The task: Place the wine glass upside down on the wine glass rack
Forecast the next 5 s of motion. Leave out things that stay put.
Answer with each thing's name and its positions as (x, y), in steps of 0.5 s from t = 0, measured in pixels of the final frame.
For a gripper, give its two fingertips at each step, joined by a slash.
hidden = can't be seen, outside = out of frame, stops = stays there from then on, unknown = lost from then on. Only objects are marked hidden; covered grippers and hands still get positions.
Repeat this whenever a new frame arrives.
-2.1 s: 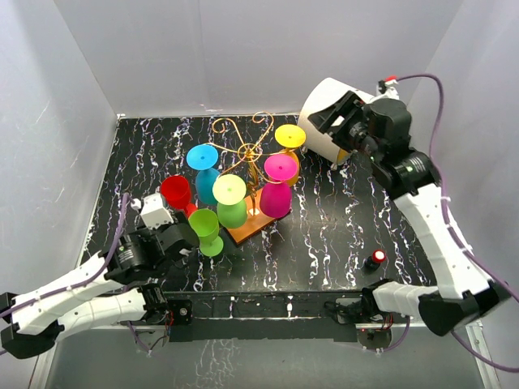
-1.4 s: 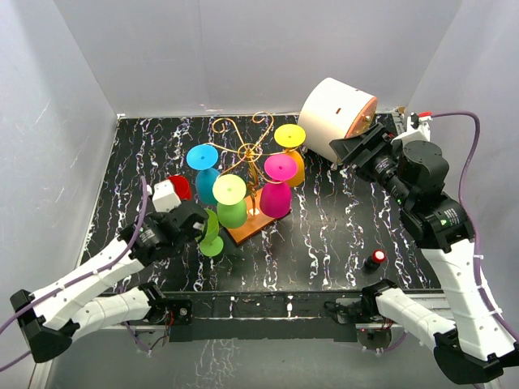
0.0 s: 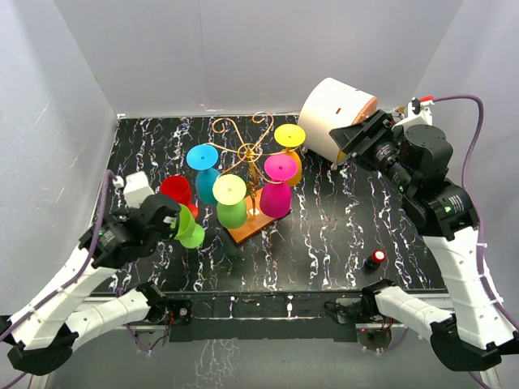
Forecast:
lime green wine glass: (185, 225) (145, 195) (130, 157) (185, 115) (222, 106) (217, 109) (228, 116) (228, 128) (228, 140) (226, 159) (209, 185)
robot's left gripper: (161, 223)/(161, 222) (123, 201)/(123, 200) (88, 153)/(89, 153) (148, 106)/(148, 106) (188, 102)/(189, 102) (186, 103)/(187, 103) (198, 110)/(198, 110) (201, 126)/(201, 126) (190, 140)/(201, 149) (160, 158)/(175, 177) (157, 155)/(164, 165)
robot's right gripper: (333, 131)/(346, 142) (322, 124)/(334, 134) (312, 111)/(320, 120) (287, 119)/(289, 127) (242, 123)/(242, 130) (248, 111)/(242, 121) (255, 104)/(247, 116) (252, 106)/(250, 109) (253, 109)/(252, 111) (250, 127)/(250, 128) (211, 160)/(212, 159)

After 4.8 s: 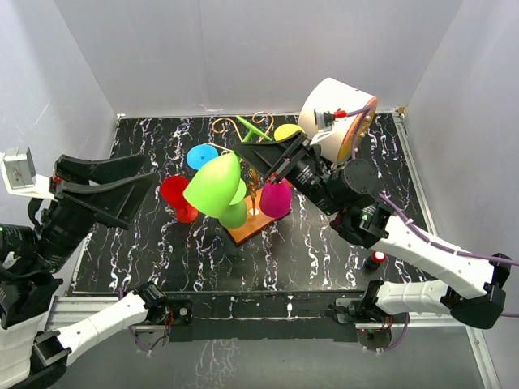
lime green wine glass: (221, 176) (191, 198) (190, 193) (187, 192) (186, 196) (179, 195) (158, 181) (156, 163) (168, 144) (185, 139) (192, 140)
robot's left gripper: (149, 155)/(159, 170) (164, 157)/(168, 161) (172, 155)/(172, 149) (168, 166)/(167, 159) (175, 167)/(175, 164) (168, 171)/(168, 170) (139, 165)/(139, 165) (136, 143)/(136, 143) (181, 118)/(182, 118) (202, 112)/(202, 111) (201, 119)/(201, 119)
robot's right gripper: (233, 145)/(234, 145) (188, 175)/(189, 172) (186, 171)/(188, 167) (177, 172)/(179, 168) (175, 180)/(177, 176) (174, 187)/(177, 179) (194, 203)/(205, 169) (235, 208)/(243, 181) (244, 214)/(251, 192) (243, 217)/(250, 197) (250, 215)/(256, 195)

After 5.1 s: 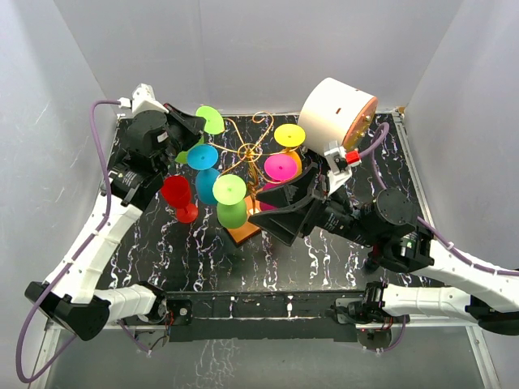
lime green wine glass: (193, 140) (199, 145) (210, 145) (211, 137) (208, 133) (206, 135) (213, 148) (217, 148) (221, 148) stops
robot's left gripper: (203, 120)/(203, 119) (209, 128)/(209, 128) (218, 127)/(218, 126) (222, 116)/(222, 115) (214, 112)/(214, 112) (211, 117)/(212, 117) (206, 129)/(209, 126) (184, 137)/(197, 127) (151, 161)/(168, 154) (149, 185)/(161, 180) (161, 197)/(164, 195)
robot's right gripper: (250, 215)/(256, 195) (247, 214)/(255, 194) (252, 206)/(264, 190) (253, 205)/(265, 189) (253, 206)/(265, 189) (254, 206)/(265, 190) (254, 206)/(265, 190) (254, 206)/(265, 190) (255, 207)/(267, 191) (261, 207)/(272, 191) (262, 207)/(272, 190)

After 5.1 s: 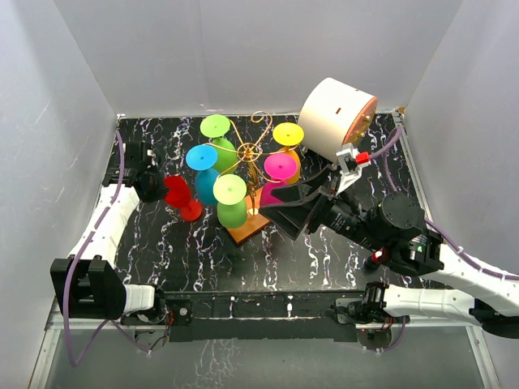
red wine glass: (180, 196) (167, 183) (127, 148) (103, 122) (115, 105) (127, 95) (145, 101) (160, 111) (170, 115) (168, 112) (158, 102)
robot's left gripper: (162, 197)/(163, 197) (149, 187)/(149, 187) (107, 155)/(108, 155) (81, 134)/(81, 134) (93, 115)/(93, 115) (100, 104)/(100, 104) (118, 108)/(118, 108) (132, 113)/(132, 113) (142, 116)/(142, 116) (131, 118)/(144, 121) (77, 151)/(88, 140)
robot's right gripper: (260, 207)/(271, 191) (248, 209)/(260, 193) (232, 200)/(245, 185) (202, 172)/(218, 166) (174, 152)/(187, 151) (182, 130)/(186, 134) (190, 119)/(189, 130) (190, 86)/(187, 101) (194, 88)/(193, 92) (194, 81)/(193, 83) (187, 68)/(188, 70)

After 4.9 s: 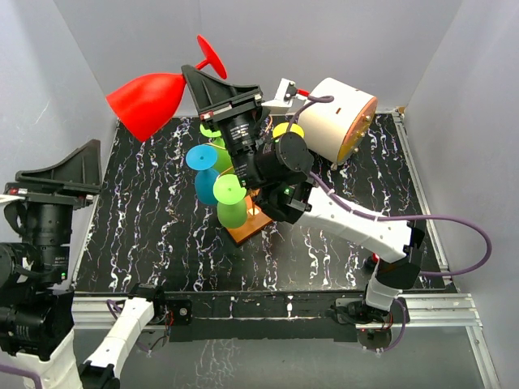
red wine glass: (159, 97) (154, 131) (165, 153) (167, 156) (168, 159) (155, 145) (163, 126) (183, 100) (209, 89) (230, 102) (240, 120)
robot's left gripper: (84, 147)/(95, 138) (78, 140)/(85, 127) (149, 118)/(145, 101) (157, 122)/(153, 111) (156, 122)/(156, 121) (139, 114)/(139, 114) (147, 94)/(147, 93) (180, 66)/(180, 66) (206, 57)/(206, 56) (231, 70)/(231, 69) (242, 90)/(242, 90)
robot's right gripper: (187, 66)/(188, 69) (169, 100)/(172, 100) (169, 127)/(172, 125) (164, 136)/(167, 133) (158, 143)/(161, 140) (155, 159)/(175, 133) (200, 128)/(221, 119) (211, 135)/(230, 135) (241, 143)/(254, 143) (248, 149)/(260, 149) (257, 148)/(268, 148)

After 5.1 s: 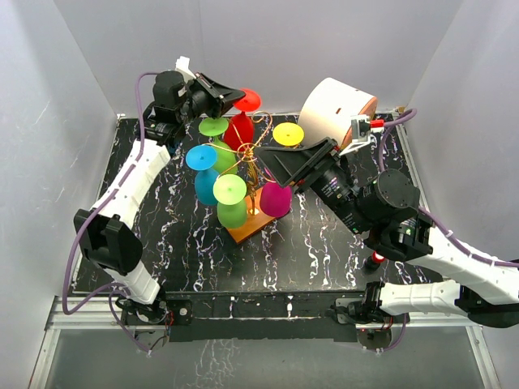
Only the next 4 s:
red wine glass: (241, 125) (244, 133) (251, 132) (258, 130) (257, 127) (252, 126) (247, 131) (251, 135) (255, 137)
robot's left gripper: (243, 94)/(243, 94) (247, 103)/(248, 103) (260, 109)/(260, 109) (265, 103)/(265, 103) (267, 99)/(267, 98) (260, 99)/(260, 98) (251, 99)/(255, 95) (243, 98)/(248, 94) (204, 105)/(229, 93)
robot's right gripper: (257, 148)/(268, 149) (256, 150)/(268, 151) (261, 150)/(272, 151) (264, 151)/(275, 152) (265, 151)/(276, 152) (266, 151)/(277, 152) (262, 151)/(274, 153) (266, 150)/(278, 151) (291, 165)/(309, 169)

